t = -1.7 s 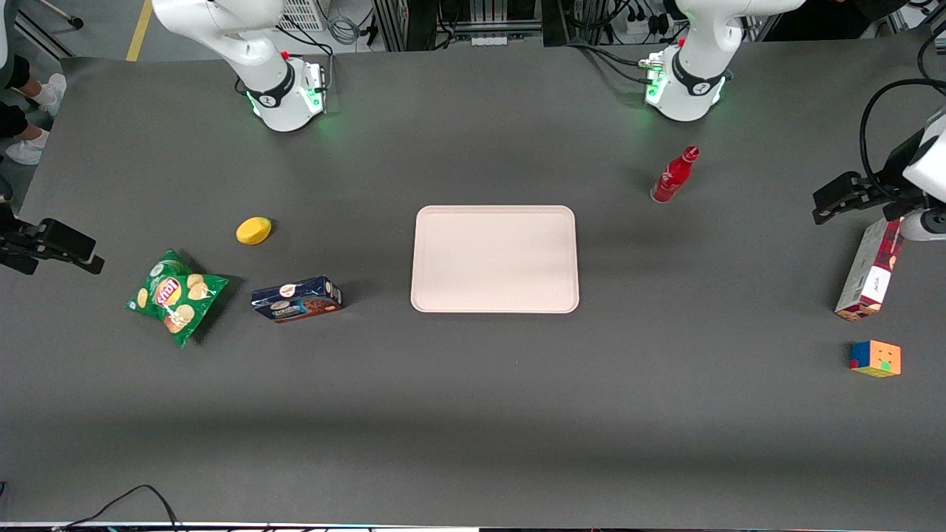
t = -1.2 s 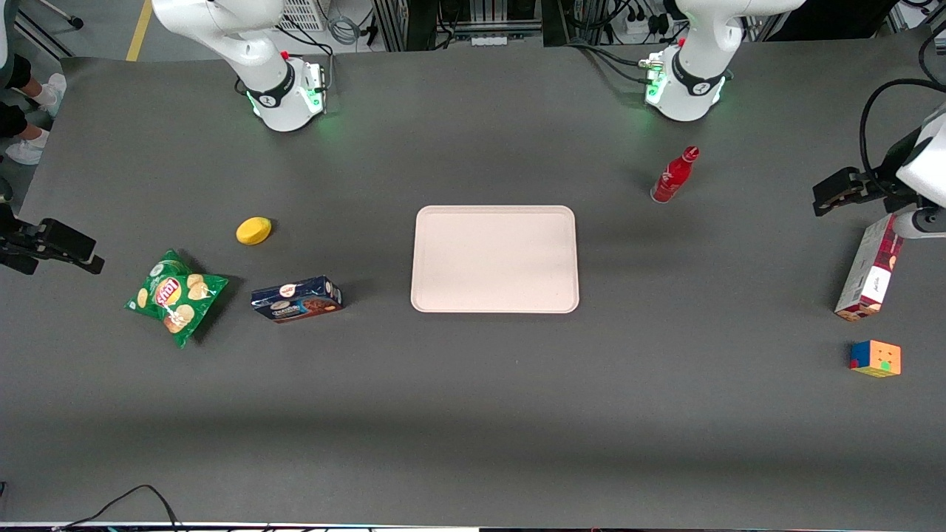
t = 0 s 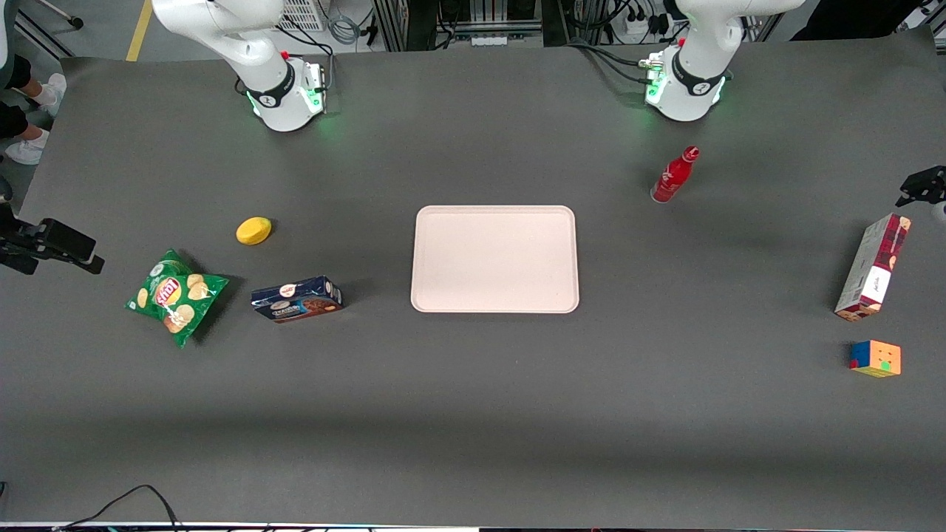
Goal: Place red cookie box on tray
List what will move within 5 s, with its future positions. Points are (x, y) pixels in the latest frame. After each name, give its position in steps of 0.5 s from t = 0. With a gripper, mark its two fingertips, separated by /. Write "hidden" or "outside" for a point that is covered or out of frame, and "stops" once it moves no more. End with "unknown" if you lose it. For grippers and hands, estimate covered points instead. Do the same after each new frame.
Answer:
red cookie box: (871, 267) (871, 267) (871, 267) (871, 267) (871, 267) (871, 267) (878, 277) (885, 287) hidden hidden (823, 273)
gripper: (900, 203)/outside (890, 219)/(940, 242) (870, 241)/(916, 264) (863, 253)/(907, 276) (855, 256)/(897, 278) (853, 258)/(890, 277) (866, 270)/(878, 276) (903, 287)/(915, 293) outside outside (865, 273)/(878, 278)

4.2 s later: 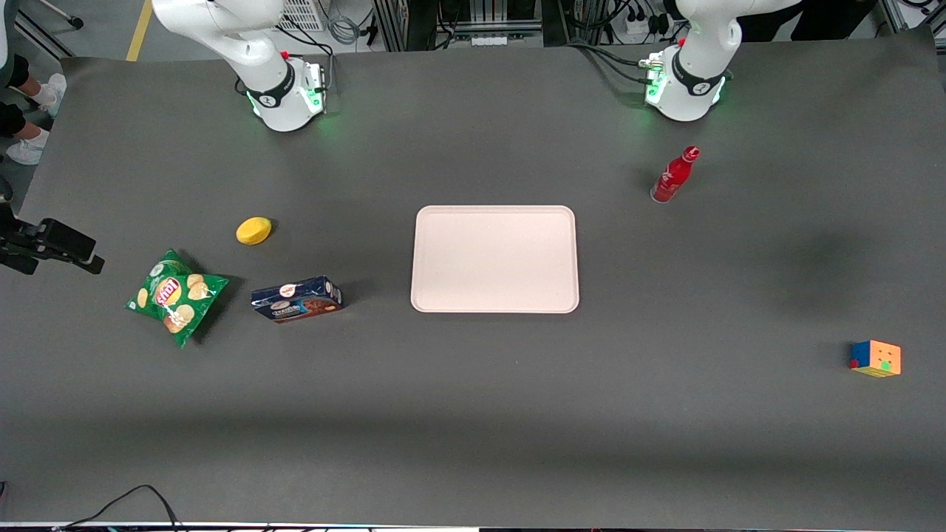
red cookie box: hidden hidden (823, 273) (694, 253) (604, 228) (559, 230) (545, 230) (549, 236) (550, 244) stops
gripper: outside (940, 257)/outside (821, 276)/(834, 280) (681, 259)/(694, 261) (595, 234)/(608, 234) (550, 229)/(560, 229) (538, 228)/(548, 229) (542, 237)/(551, 237) (543, 247)/(552, 247) (545, 250)/(556, 250) (532, 249)/(570, 248)

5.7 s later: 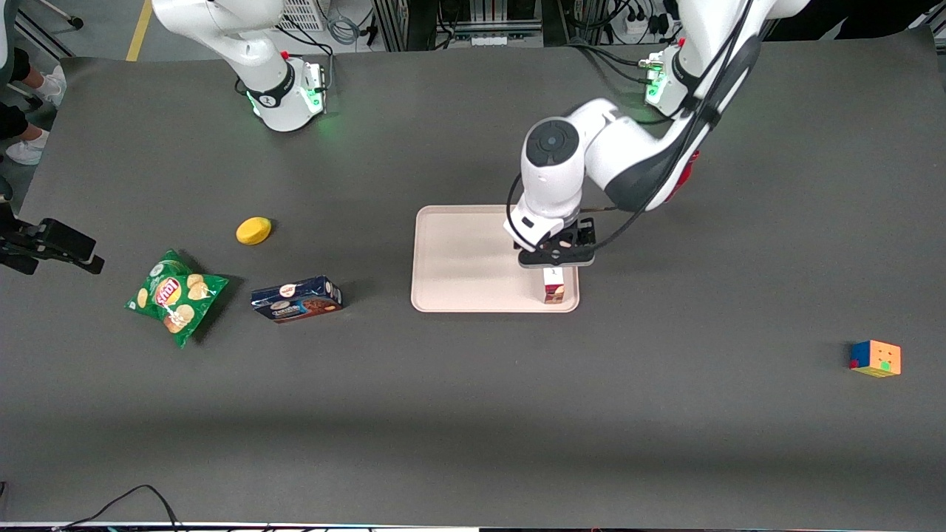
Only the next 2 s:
gripper: (533, 252)/(576, 249) (554, 223)/(607, 224) (683, 198)/(747, 200) (802, 210)/(868, 208) (780, 224)/(841, 223)

